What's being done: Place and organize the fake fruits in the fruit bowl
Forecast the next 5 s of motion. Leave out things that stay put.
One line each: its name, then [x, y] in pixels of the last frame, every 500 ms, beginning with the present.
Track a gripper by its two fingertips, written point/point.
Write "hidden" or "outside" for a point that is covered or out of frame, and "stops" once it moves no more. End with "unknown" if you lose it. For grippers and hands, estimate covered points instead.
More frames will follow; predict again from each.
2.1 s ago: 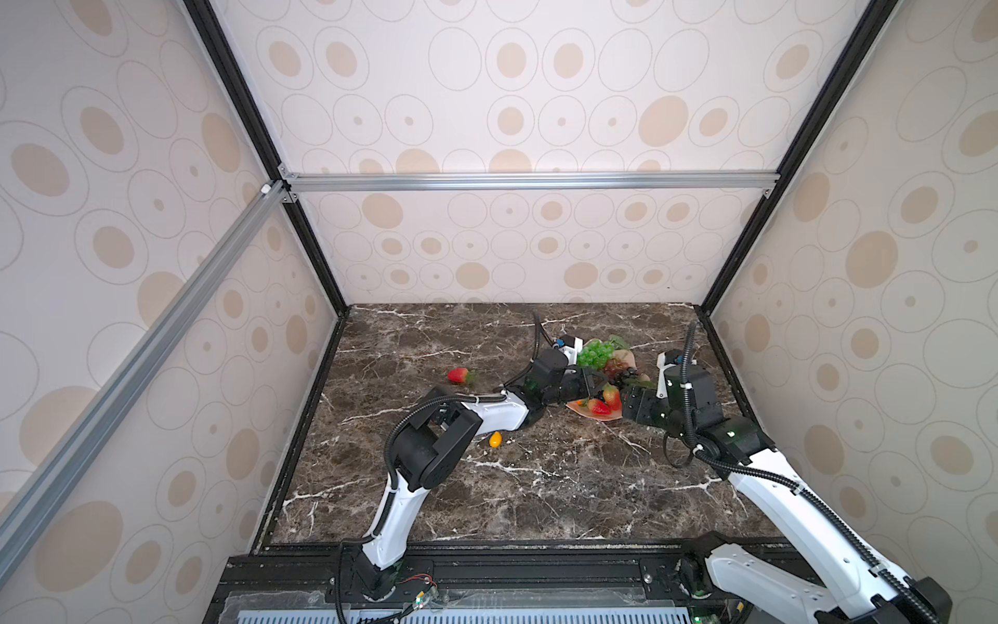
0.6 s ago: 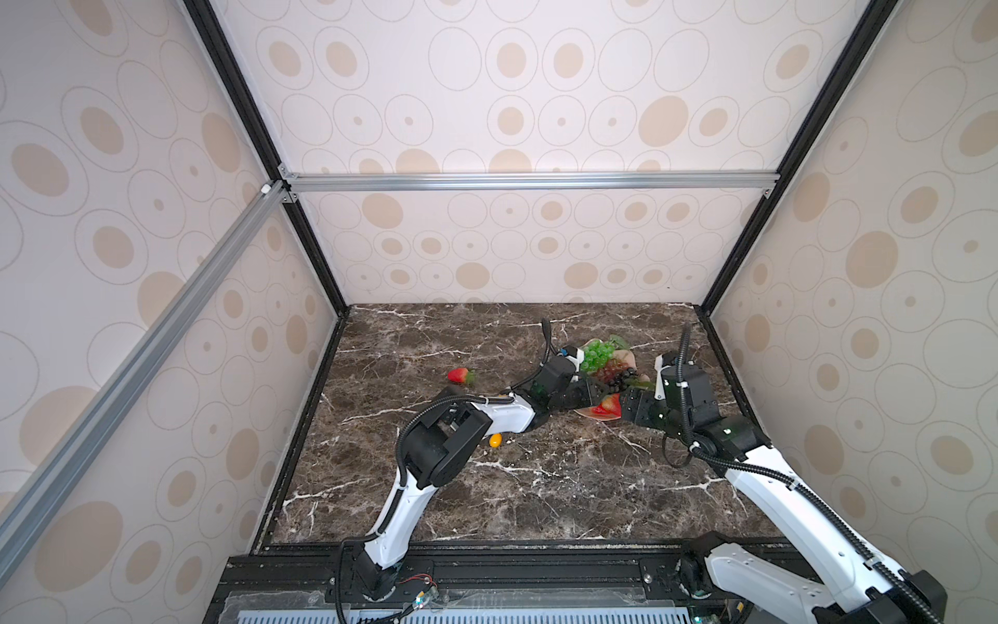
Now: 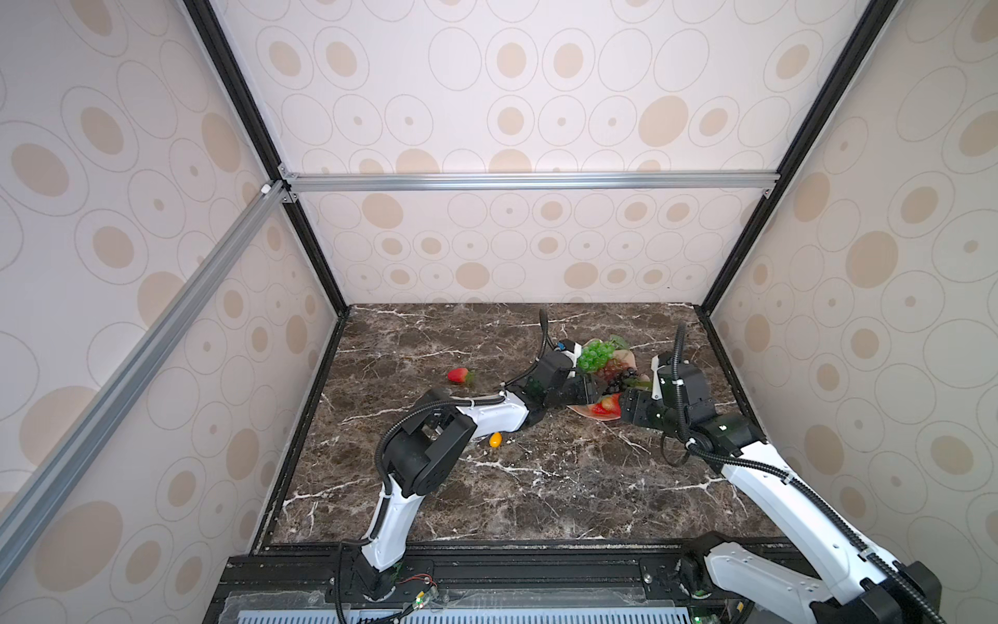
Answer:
robot's left gripper: [591, 386]/[607, 385] [564, 380]/[586, 382] [540, 388]/[565, 393] [543, 388]/[566, 392] [545, 388]/[567, 393] [545, 388]/[568, 393] [504, 386]/[532, 387] [451, 387]/[478, 381] [433, 393]/[455, 382] stops
robot's right gripper: [620, 398]/[650, 403] [605, 395]/[623, 397] [590, 388]/[598, 389] [589, 395]/[596, 396] [593, 401]/[601, 401] [595, 400]/[604, 401] [566, 393]/[579, 391] [509, 384]/[522, 379] [475, 375]/[485, 371] [469, 373]/[478, 370] [468, 376]/[476, 373]

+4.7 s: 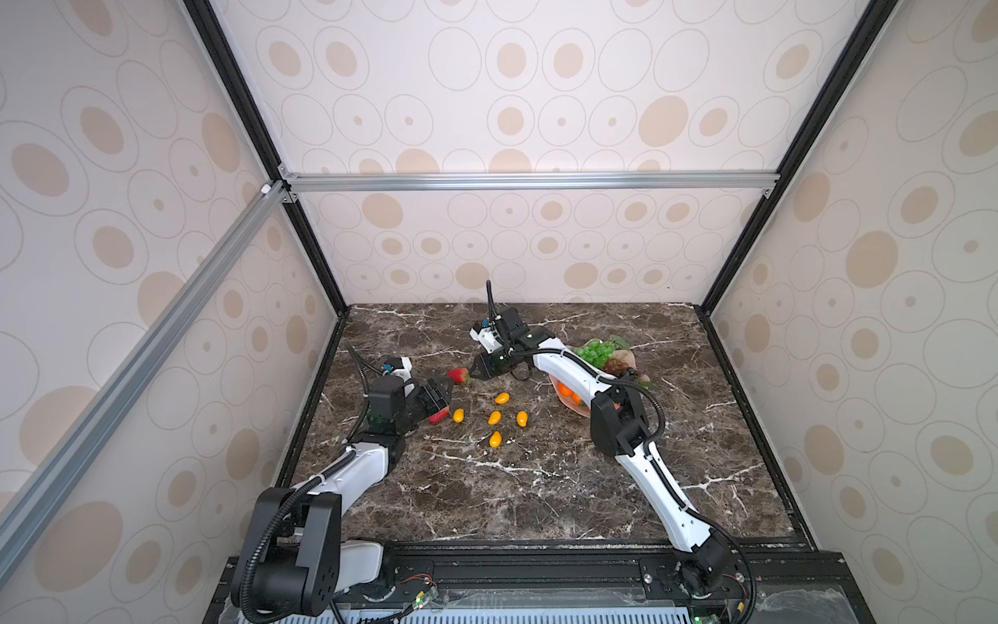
red strawberry with green leaves: [460, 376] [460, 376] [460, 376] [460, 376] [460, 375] [475, 373] [501, 371] [547, 375] [608, 398] hidden hidden
robot's left gripper: [431, 392]/[451, 380] [431, 392]/[451, 381] [431, 393]/[451, 381] [431, 392]/[451, 381] [430, 393]/[451, 381] [426, 389]/[449, 376] [430, 387]/[457, 376] [472, 375]/[503, 370] [514, 372]/[547, 373] [522, 376]/[555, 379] [519, 377]/[552, 380]
robot's right gripper: [469, 373]/[477, 370] [467, 376]/[475, 374] [467, 376]/[474, 374] [469, 379]/[474, 378] [471, 379]/[472, 378] [471, 378]/[471, 378] [489, 373]/[489, 373] [554, 382]/[555, 382] [618, 400]/[618, 400] [613, 404]/[613, 404] [595, 406]/[595, 406]

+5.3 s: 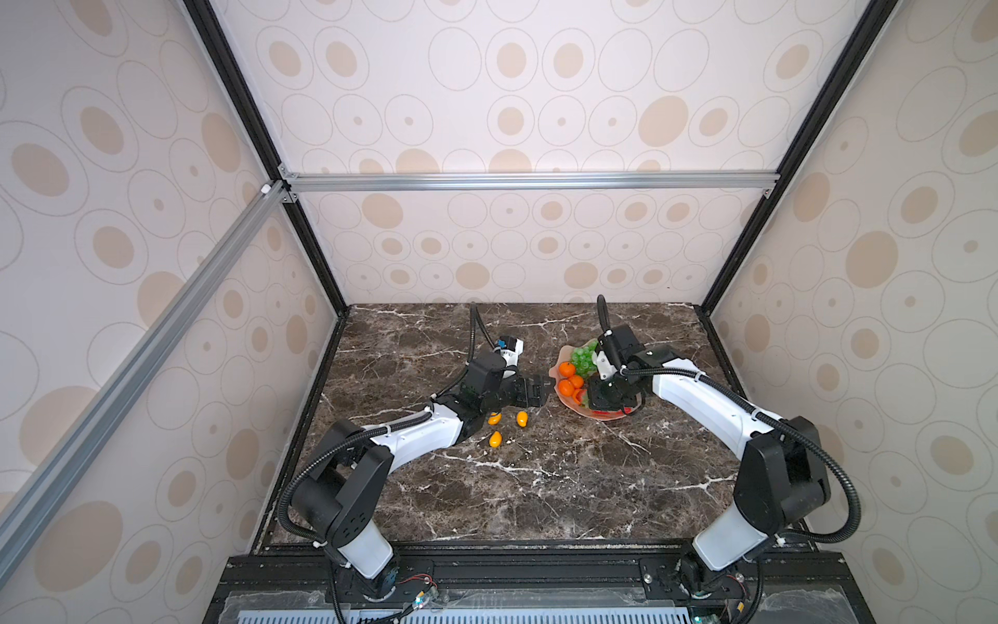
robot's left gripper: [522, 378]/[554, 381] [523, 380]/[554, 384] [523, 379]/[554, 382] [523, 378]/[554, 382] [489, 377]/[520, 375] [439, 375]/[477, 372] [443, 385]/[462, 390] [442, 389]/[455, 394] [441, 397]/[452, 401] stops
robot's right gripper: [590, 404]/[591, 404] [588, 407]/[588, 407] [588, 408]/[588, 408] [592, 409]/[602, 409] [572, 394]/[581, 393] [529, 391]/[539, 389] stops

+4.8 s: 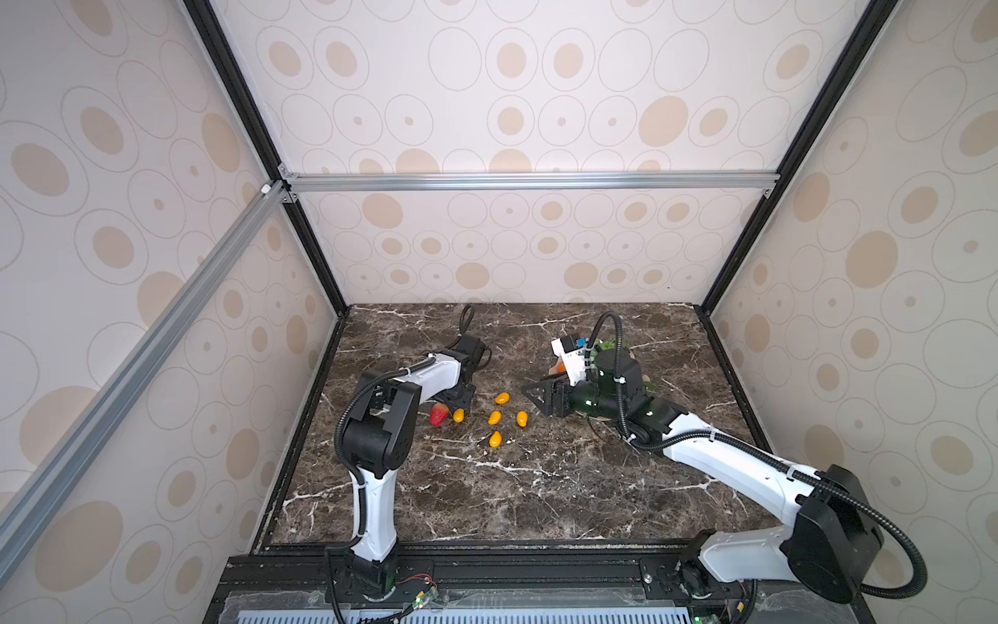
red strawberry: [438, 413] [446, 402] [454, 391] [476, 381] [548, 378] [595, 388] [613, 394] [607, 398] [599, 400] stops
robot's left gripper: [444, 398]/[449, 400] [445, 399]/[447, 399] [444, 391]/[446, 392] [475, 358]/[477, 359] [555, 359]/[556, 360] [611, 372]/[613, 372] [621, 373]/[622, 374] [613, 374]/[614, 374] [603, 376]/[605, 376] [601, 383]/[604, 384] [596, 381]/[609, 384]
robot's right gripper: [523, 391]/[539, 383] [523, 392]/[539, 383] [527, 389]/[543, 381] [561, 376]/[582, 373] [613, 377]/[636, 381] [643, 384]/[667, 392] [646, 388]/[670, 397] [644, 389]/[668, 398] stops

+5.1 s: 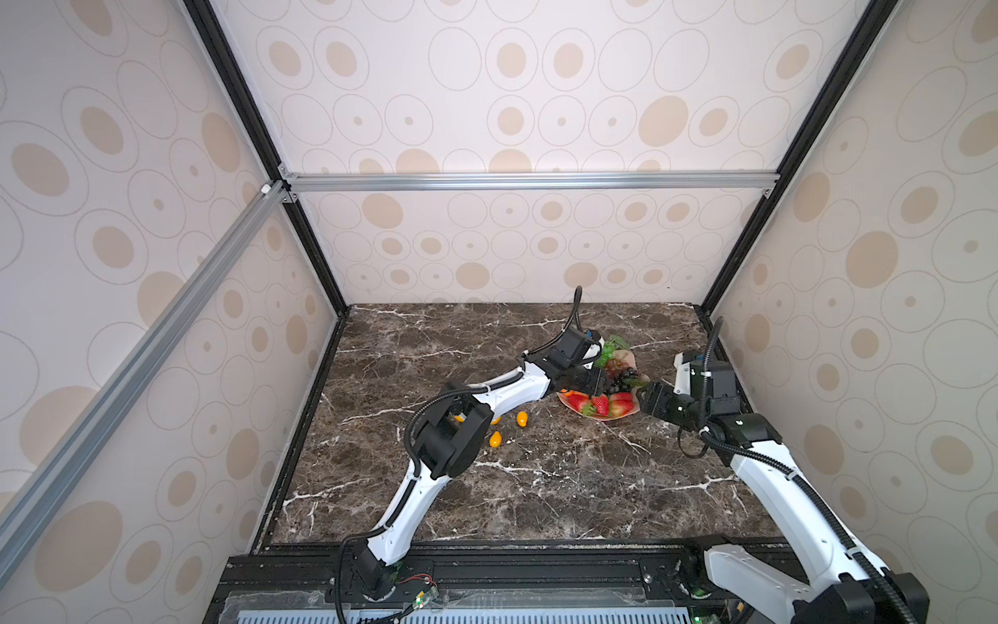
robot's left gripper: [595, 379]/[610, 382] [573, 355]/[604, 365] [498, 367]/[535, 371] [449, 392]/[485, 388] [450, 403]/[483, 398] [446, 407]/[476, 400] [447, 405]/[476, 398] [448, 406]/[476, 399] [450, 401]/[478, 395] [468, 392]/[495, 389] [505, 388]/[532, 389]
robot's right gripper: [638, 391]/[662, 400] [624, 391]/[647, 396] [563, 393]/[585, 391] [517, 400]/[537, 397] [511, 413]/[529, 409] [511, 419]/[528, 415] [511, 421]/[526, 417] [513, 421]/[523, 418] [515, 422]/[524, 419] [526, 401]/[535, 399] [561, 390]/[570, 390]

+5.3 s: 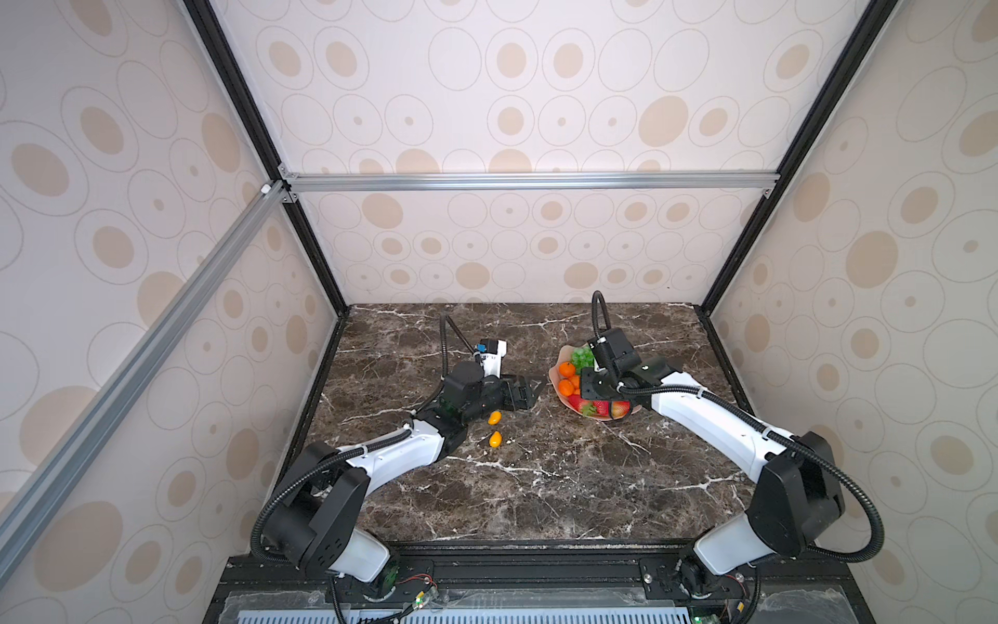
robot's left gripper: [518, 378]/[546, 380] [528, 369]/[558, 369] [528, 371]/[559, 371] [528, 372]/[559, 372] [527, 373]/[558, 373] [524, 373]/[556, 373] [477, 374]/[511, 372] [420, 389]/[454, 378] [387, 400]/[418, 382] stops
robot's right gripper: [583, 384]/[592, 385] [590, 383]/[599, 384] [584, 377]/[593, 378] [583, 381]/[591, 382] [582, 383]/[593, 384] [582, 375]/[598, 377] [550, 374]/[567, 372] [488, 397]/[503, 390] [454, 409]/[468, 401] [446, 408]/[459, 401] [449, 416]/[461, 409]

